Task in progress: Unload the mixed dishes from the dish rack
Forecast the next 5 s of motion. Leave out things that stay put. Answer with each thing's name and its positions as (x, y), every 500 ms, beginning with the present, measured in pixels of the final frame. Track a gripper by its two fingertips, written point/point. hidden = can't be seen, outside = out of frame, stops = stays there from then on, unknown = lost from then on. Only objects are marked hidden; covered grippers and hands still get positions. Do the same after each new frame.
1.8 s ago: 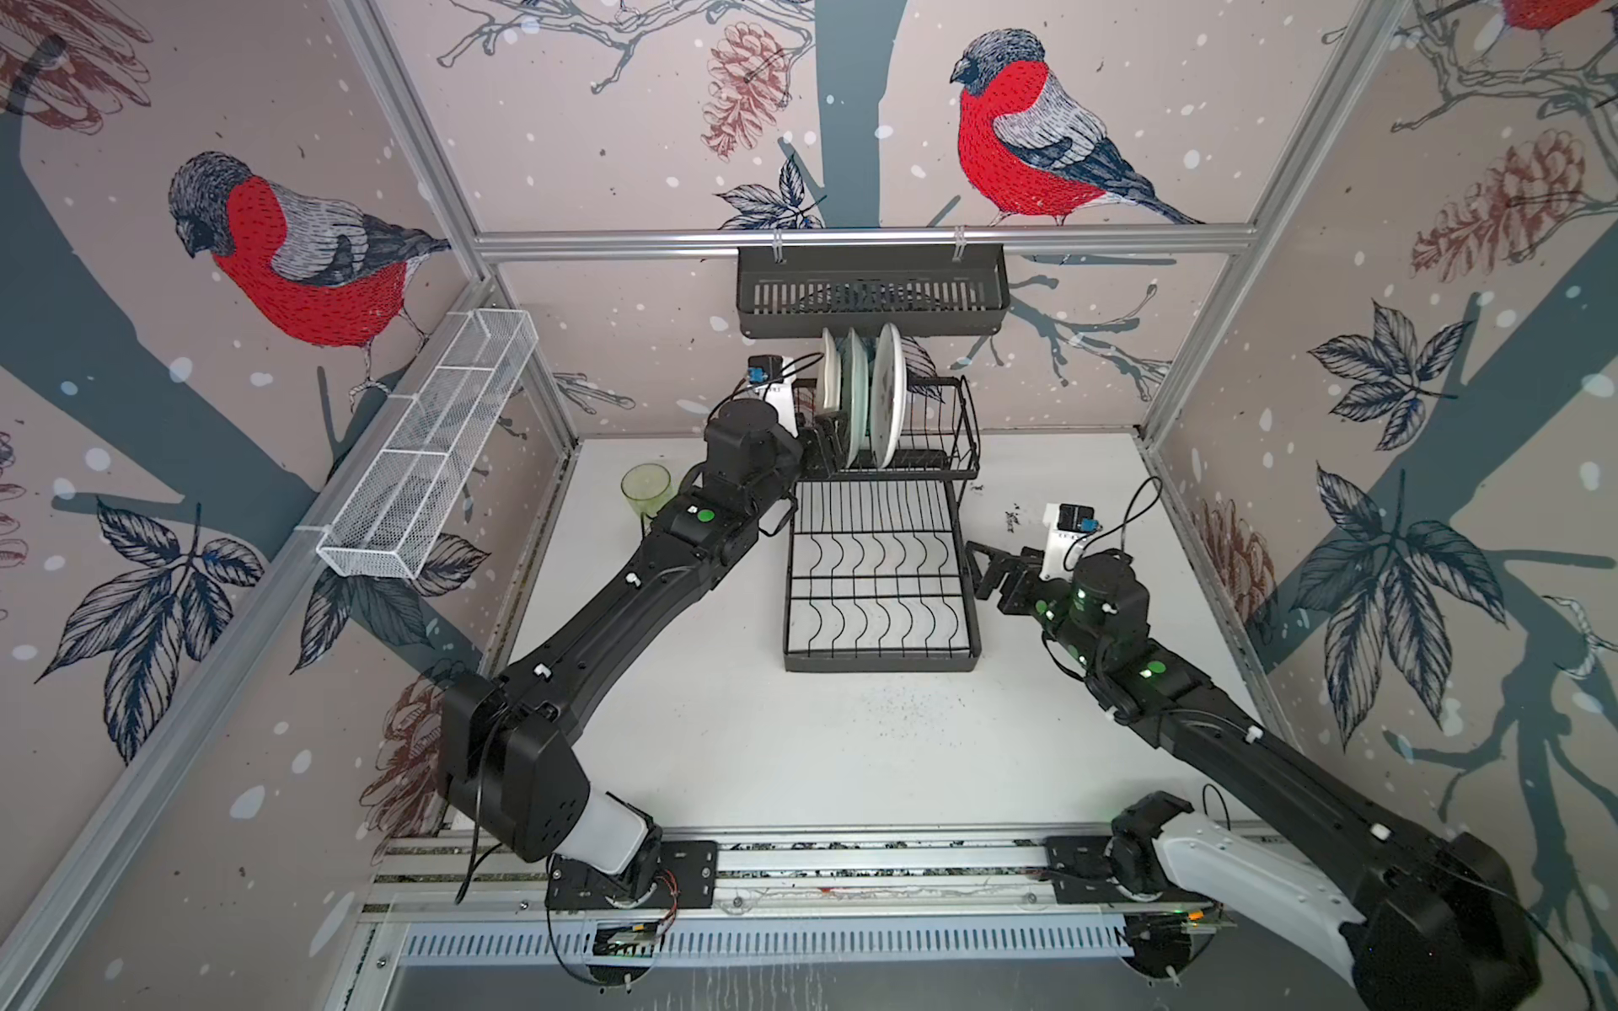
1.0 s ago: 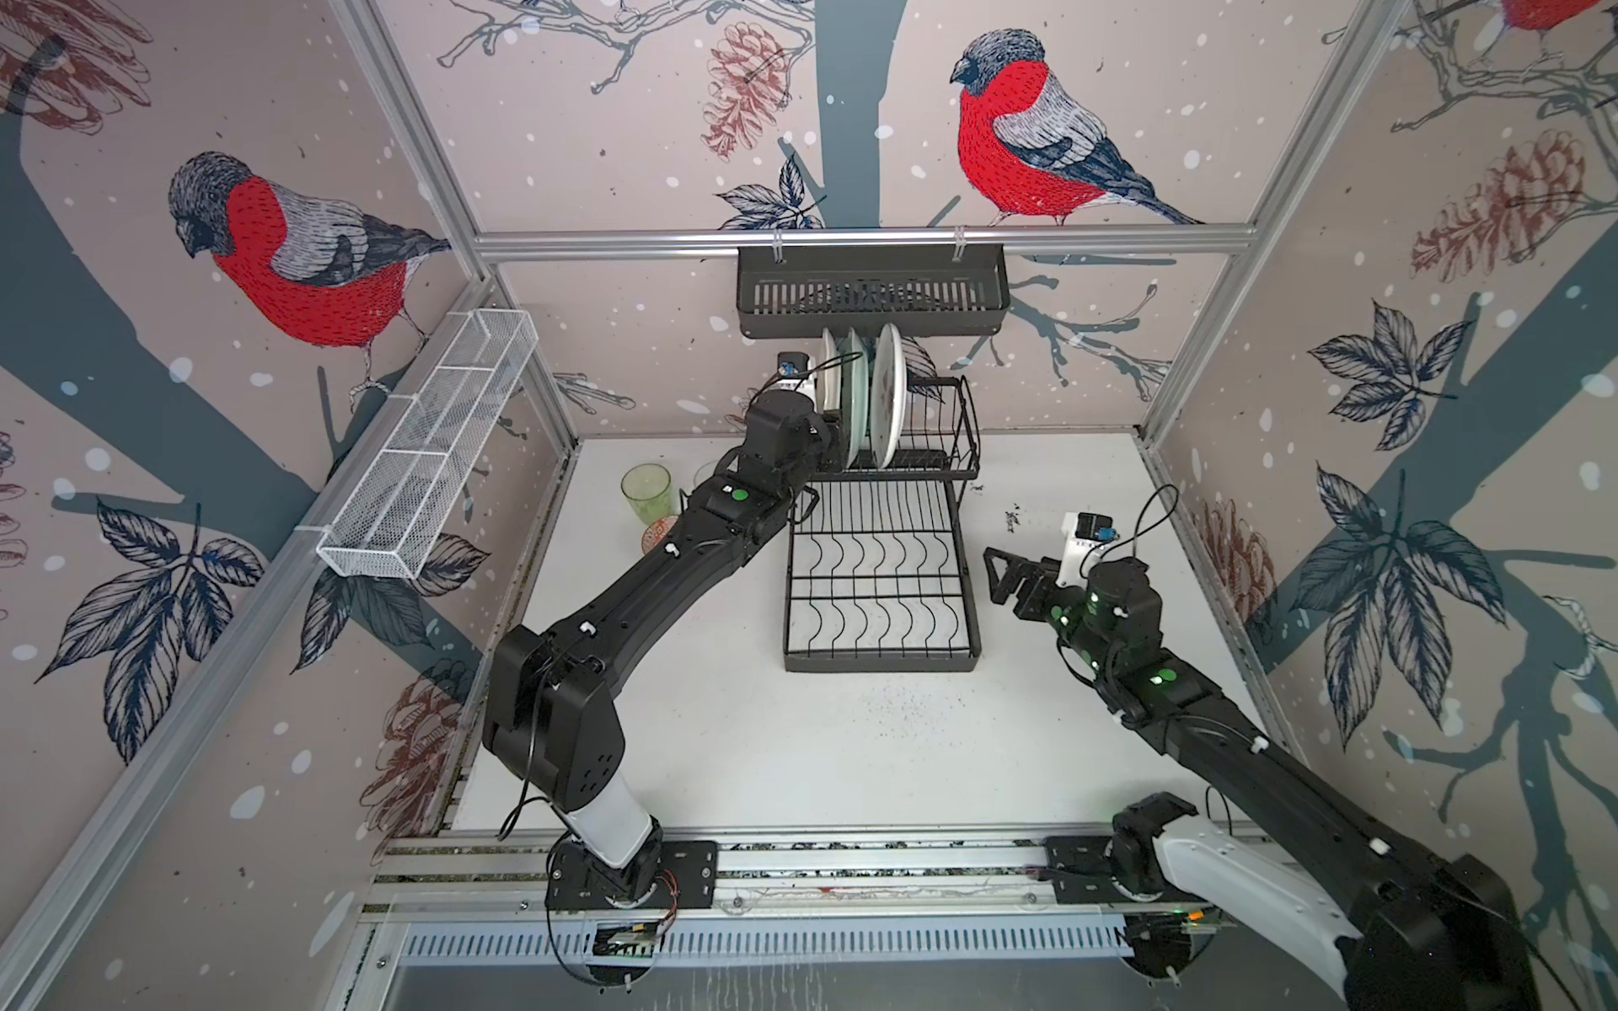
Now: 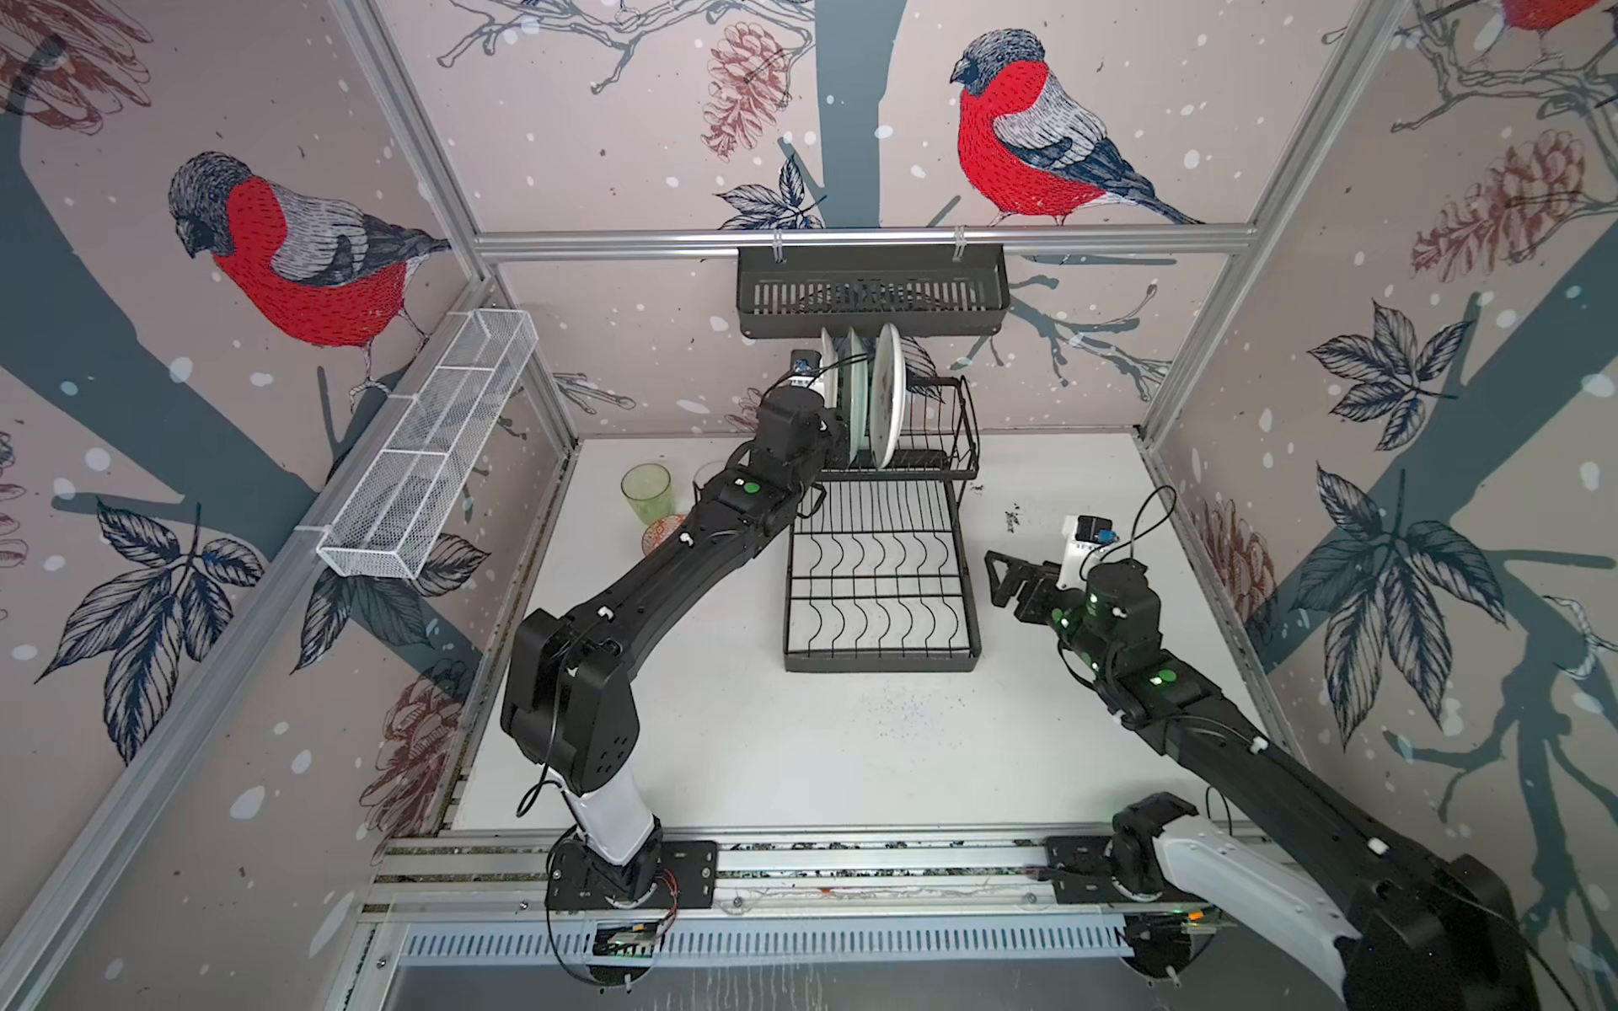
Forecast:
cream floral plate: (829, 397) (829, 397) (827, 395) (827, 394) (823, 390) (818, 381) (804, 365) (784, 376) (748, 412) (727, 474) (750, 516)
robot's left gripper: (815, 410)/(838, 411) (818, 403)/(835, 404) (824, 399)/(834, 400) (825, 396)/(835, 398) (818, 394)/(828, 395) (817, 388)/(827, 389) (805, 371)/(815, 372) (793, 370)/(804, 371) (759, 428)/(770, 429) (728, 502)/(739, 503) (745, 536)/(756, 538)
robot's right gripper: (989, 554)/(1039, 563) (988, 557)/(1038, 566) (991, 560)/(1040, 570) (995, 559)/(1045, 570) (1002, 560)/(1052, 571) (1004, 559)/(1053, 572) (1007, 558)/(1056, 570) (1009, 552)/(1059, 564) (999, 557)/(1047, 568) (970, 543)/(1012, 553) (958, 540)/(999, 550)

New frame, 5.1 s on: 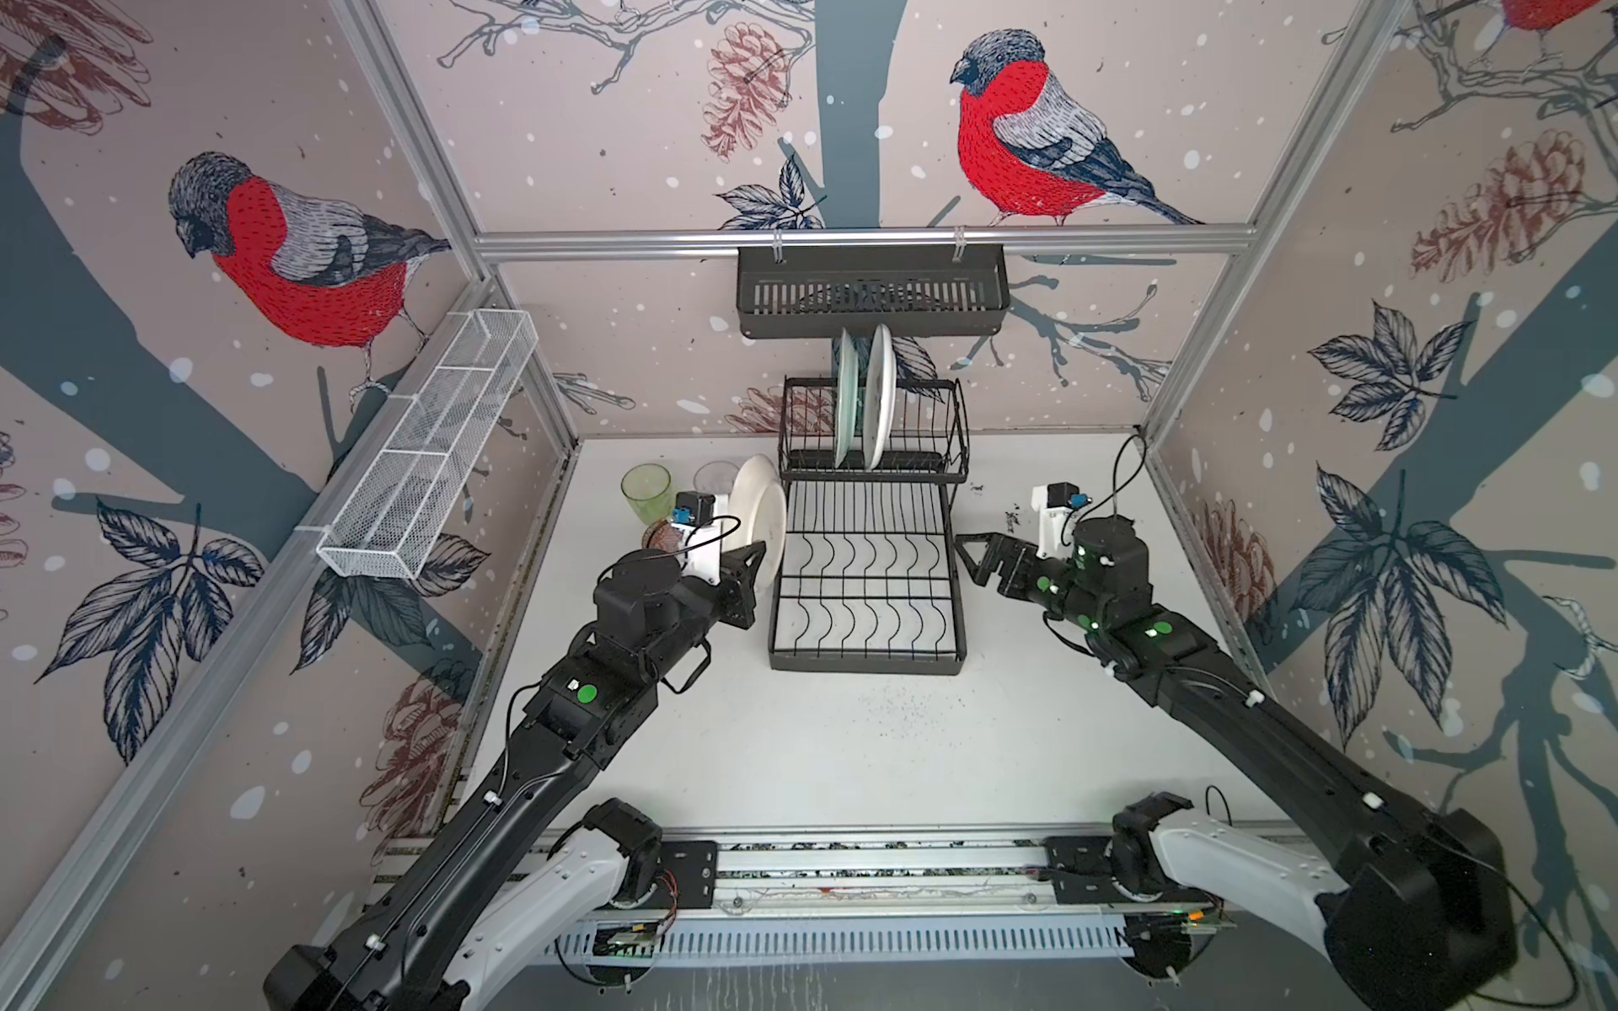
cream floral plate: (756, 523) (796, 561) (844, 586) (878, 586) (898, 586) (906, 586) stops
robot's left gripper: (753, 542)/(763, 544) (790, 572)/(799, 576) (839, 602)/(847, 608) (871, 602)/(879, 609) (892, 604)/(899, 613) (905, 603)/(912, 611) (915, 609)/(921, 618) (911, 608)/(917, 618) (913, 609)/(918, 618) (911, 613)/(916, 622) (885, 576)/(932, 627)
robot's right gripper: (956, 539)/(997, 550) (944, 534)/(983, 549) (937, 530)/(976, 550) (949, 514)/(986, 547) (936, 518)/(976, 555) (921, 531)/(959, 570) (924, 548)/(951, 580) (921, 557)/(938, 578) (924, 568)/(931, 580) stops

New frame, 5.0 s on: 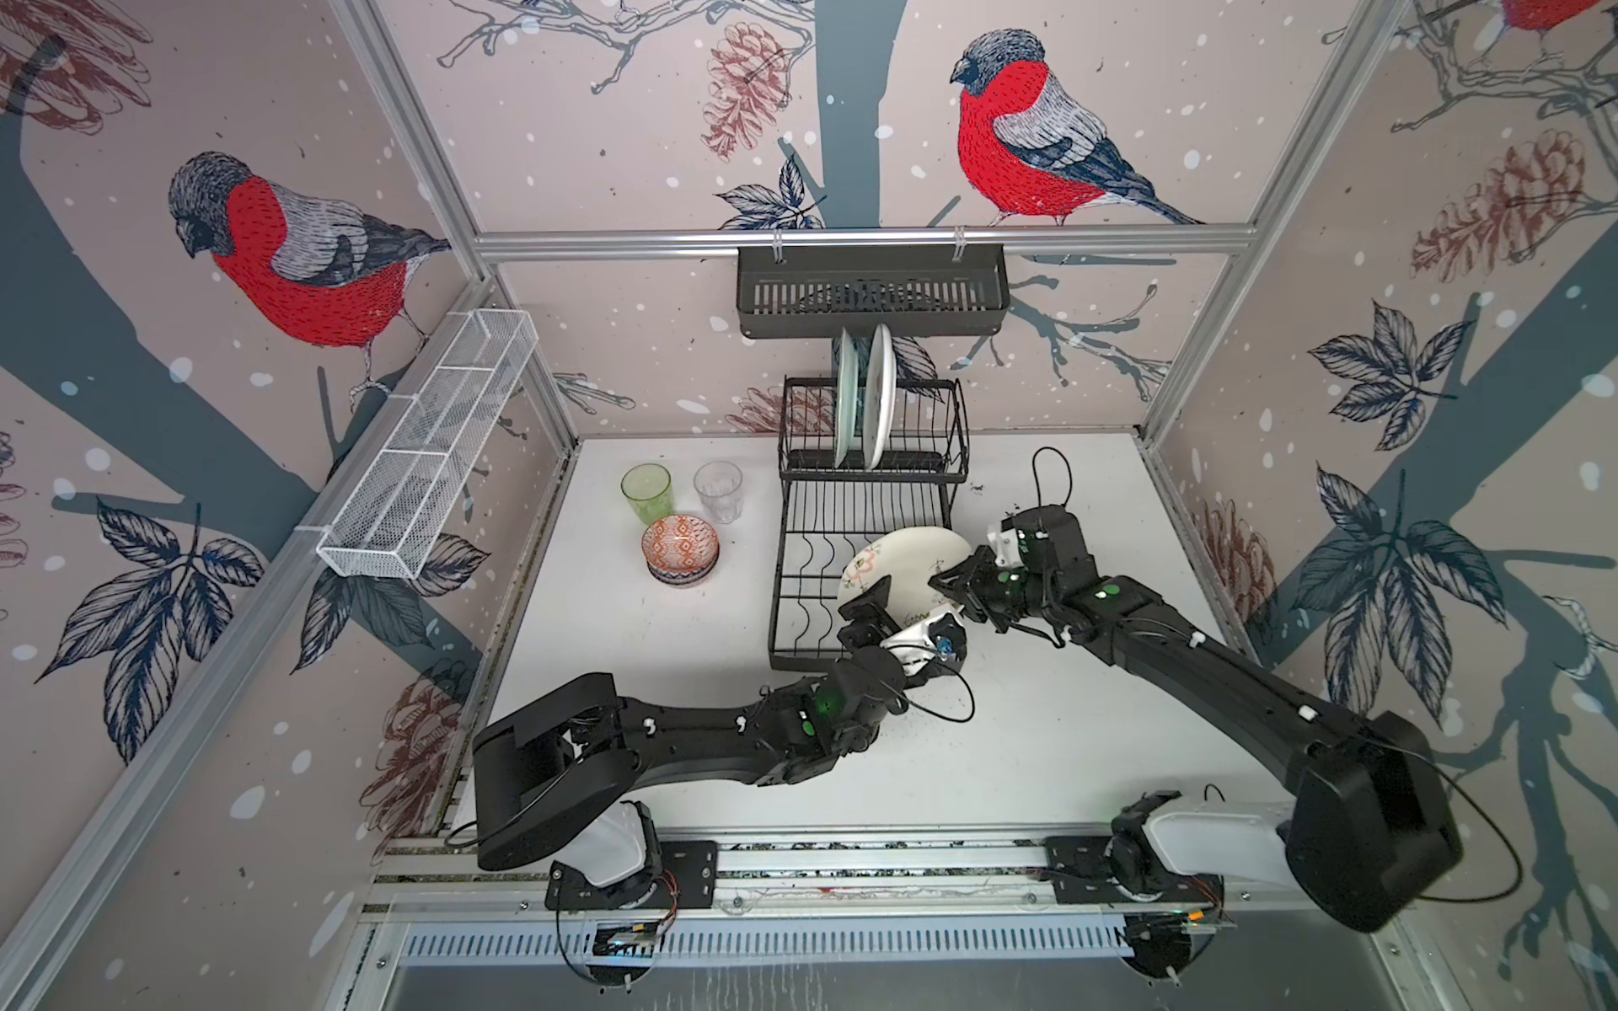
cream floral plate: (908, 579) (922, 575) (965, 571) (1034, 569) (1069, 570) (1068, 580) (1055, 586) (1054, 596) (1039, 594) stops
robot's left gripper: (888, 578)/(929, 626) (881, 578)/(931, 626) (855, 586)/(911, 632) (842, 587)/(903, 630) (826, 589)/(891, 628) (819, 588)/(885, 626) (822, 590)/(886, 628) (819, 589)/(884, 626) (819, 590)/(883, 626) stops
robot's right gripper: (930, 578)/(933, 583) (942, 576)/(945, 582) (977, 577)/(981, 583) (1067, 576)/(1070, 582) (1099, 573)/(1102, 580) (1090, 585)/(1093, 592) (1079, 592)/(1082, 598) (1077, 603)/(1089, 620) (1066, 603)/(1092, 633) (1061, 601)/(1105, 644) (1079, 570)/(1124, 615)

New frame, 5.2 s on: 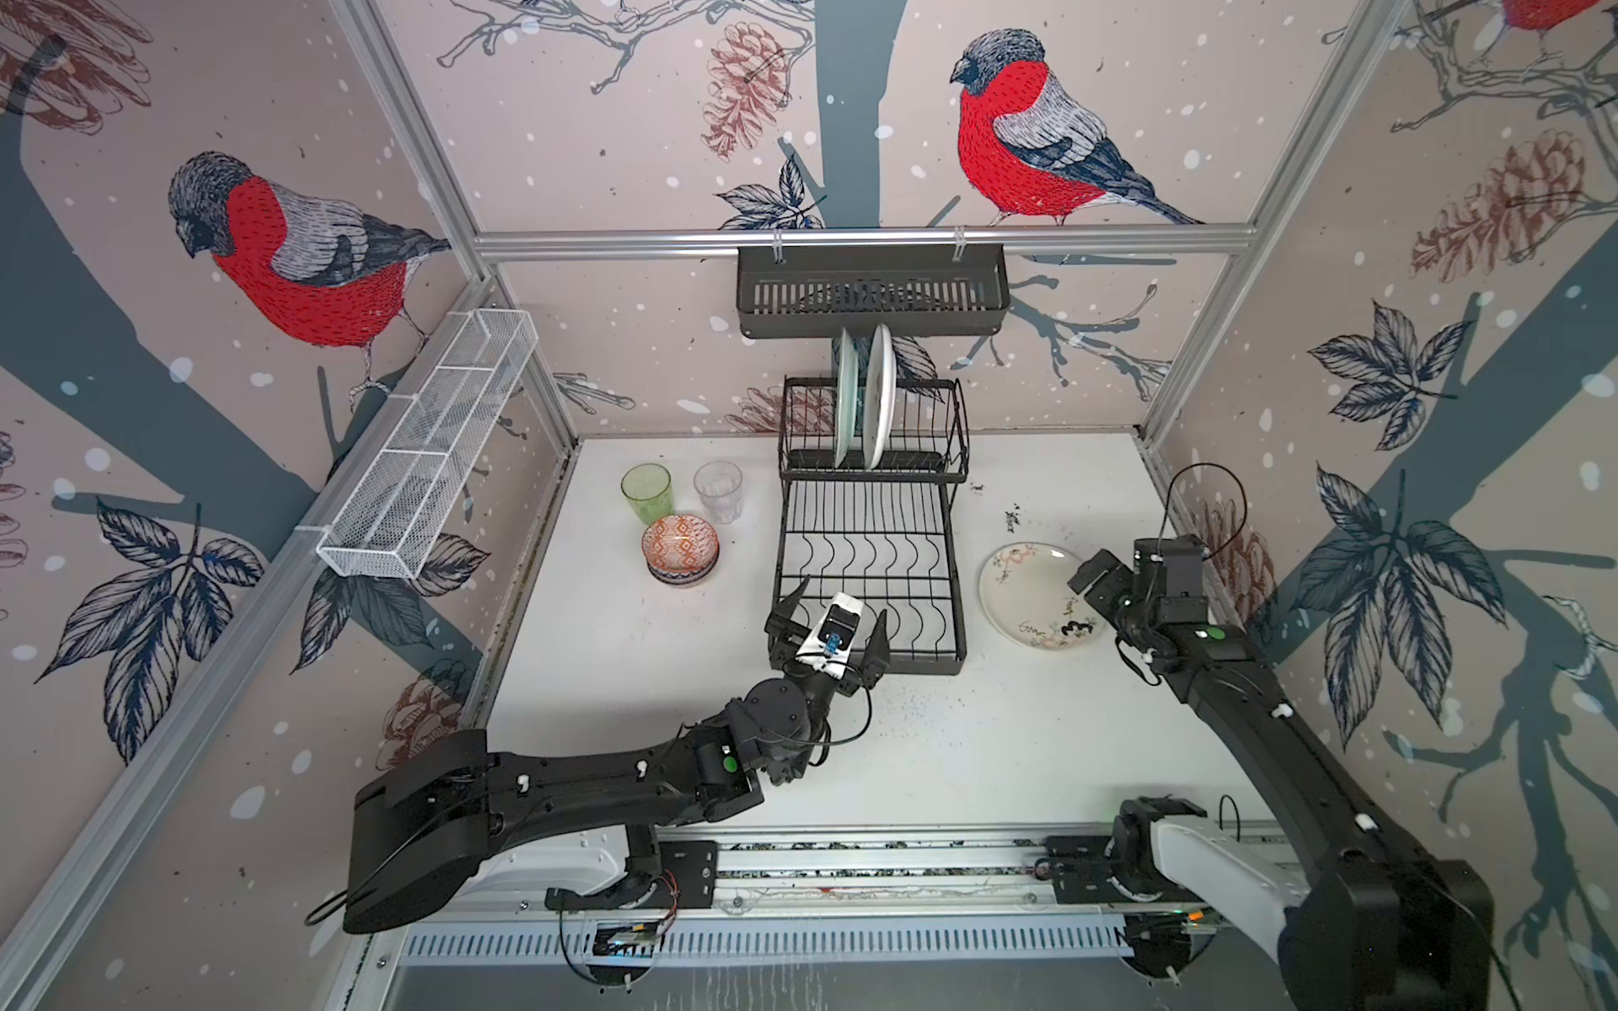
robot's left gripper: (812, 579)/(882, 611) (841, 550)/(915, 578) (809, 480)/(886, 493) (774, 409)/(846, 407) (788, 385)/(853, 387) (796, 383)/(859, 389) (810, 391)/(860, 397) (820, 393)/(858, 398) (835, 390)/(852, 393) stops
robot's right gripper: (1084, 563)/(1130, 607) (1061, 552)/(1105, 580) (1036, 535)/(1082, 548) (1036, 543)/(1082, 558) (1038, 531)/(1088, 548) (1050, 522)/(1100, 546) (1050, 518)/(1101, 541) (1048, 514)/(1098, 538) (1049, 517)/(1098, 543) stops

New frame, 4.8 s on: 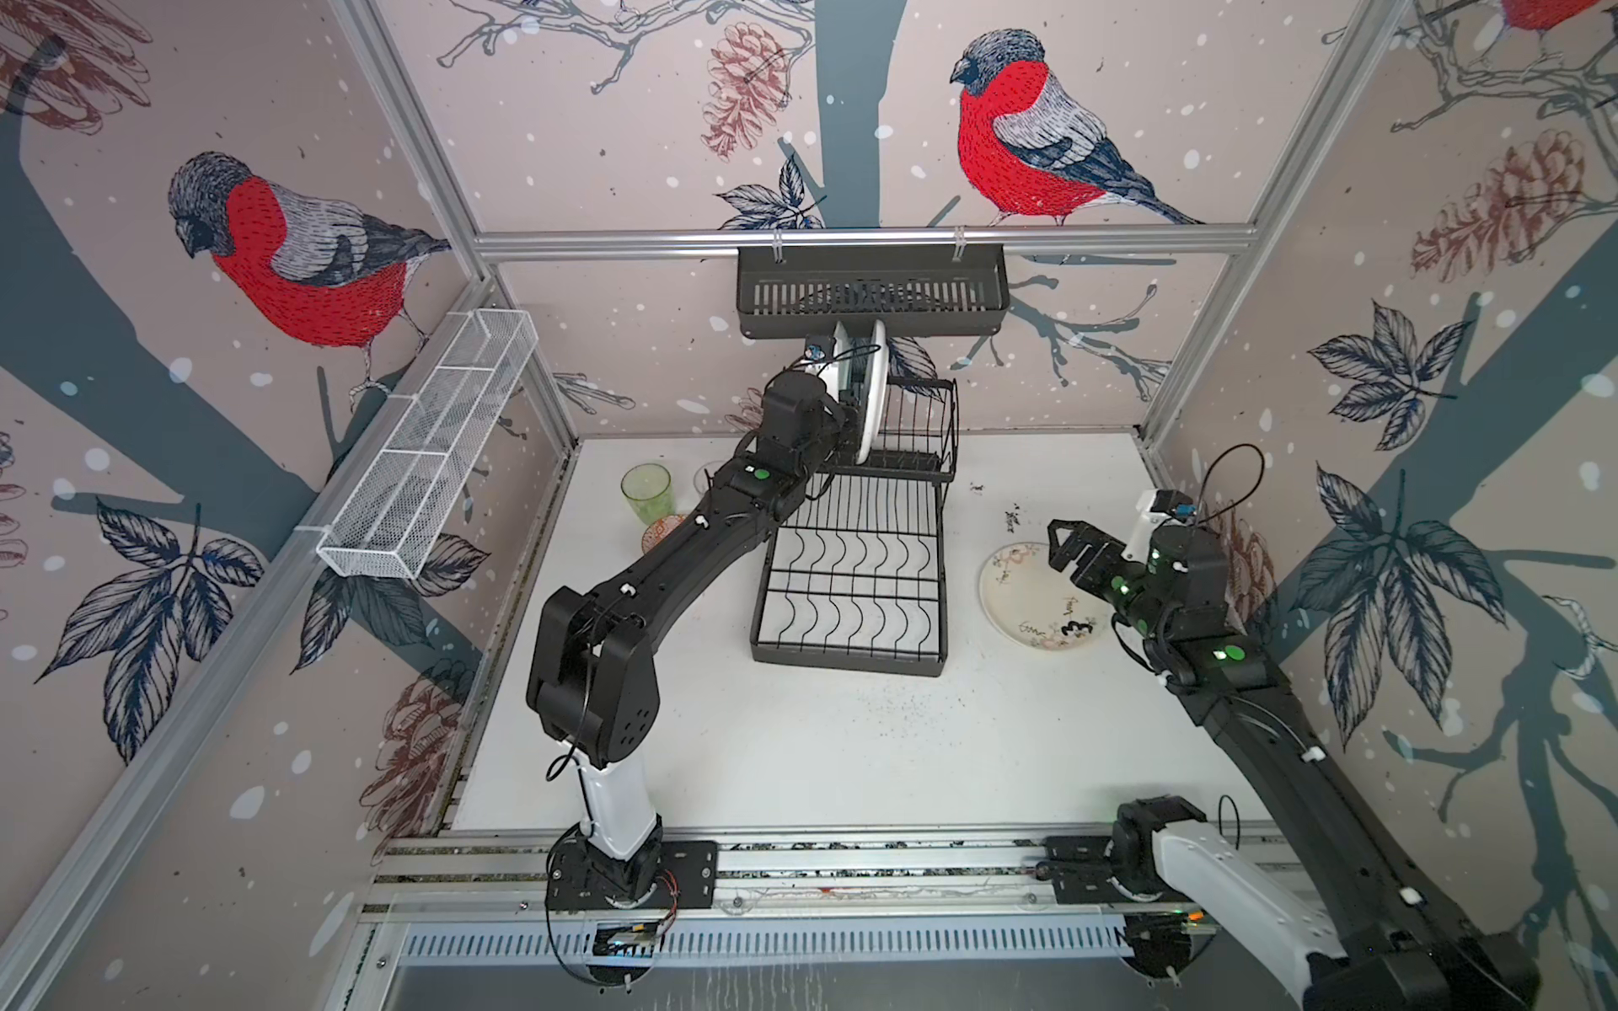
mint green flower plate: (839, 392) (839, 389) (829, 377) (807, 370) (792, 367) (797, 408) (796, 463) (821, 504) (857, 546) (893, 578) (927, 588)
robot's left gripper: (839, 390)/(849, 392) (838, 389)/(849, 390) (828, 379)/(839, 381) (800, 379)/(812, 380) (790, 380)/(801, 381) (791, 426)/(803, 428) (797, 485)/(809, 489) (815, 526)/(826, 532) (853, 574)/(862, 582) (883, 596)/(891, 604) (921, 603)/(929, 613)
robot's right gripper: (1053, 524)/(1102, 550) (1055, 526)/(1103, 554) (1055, 524)/(1103, 551) (1052, 519)/(1100, 546) (1050, 520)/(1098, 546) (1045, 530)/(1091, 555) (1016, 540)/(1058, 562) (1006, 537)/(1048, 556) (994, 553)/(1032, 576) (999, 549)/(1030, 575) (1010, 539)/(1036, 569)

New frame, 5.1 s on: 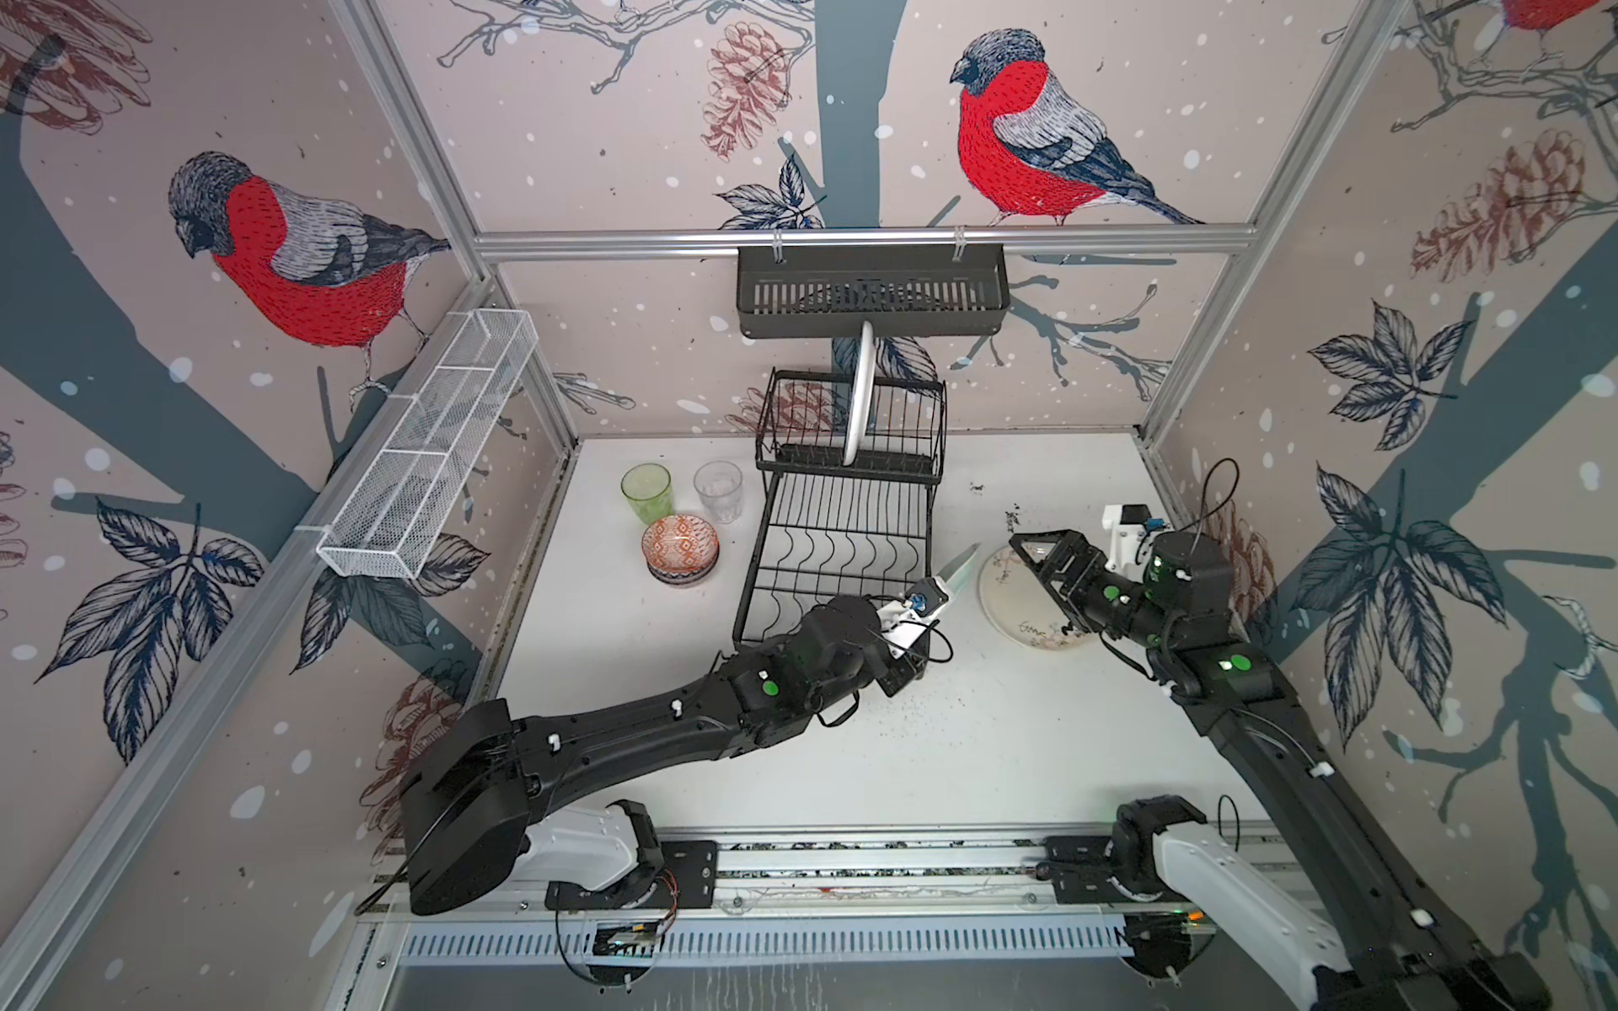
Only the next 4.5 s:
mint green flower plate: (935, 589) (958, 591) (973, 594) (980, 592) (981, 591) (984, 588) (986, 585) (998, 576) (1023, 567) (1052, 567)
robot's left gripper: (927, 609)/(935, 620) (959, 612)/(966, 623) (983, 616)/(989, 627) (986, 616)/(991, 626) (987, 619)/(993, 630) (991, 617)/(996, 627) (994, 615)/(999, 625) (977, 569)/(1022, 623) (947, 564)/(997, 618) (893, 543)/(957, 587)
robot's right gripper: (1012, 541)/(1036, 574) (1008, 551)/(1027, 587) (1007, 565)/(1024, 594) (1007, 575)/(1017, 592) (995, 575)/(1005, 591) (995, 579)/(1002, 592) (1007, 583)/(1010, 592) (1023, 579)/(1026, 585) (1048, 565)/(1051, 571) (1076, 573)/(1079, 580)

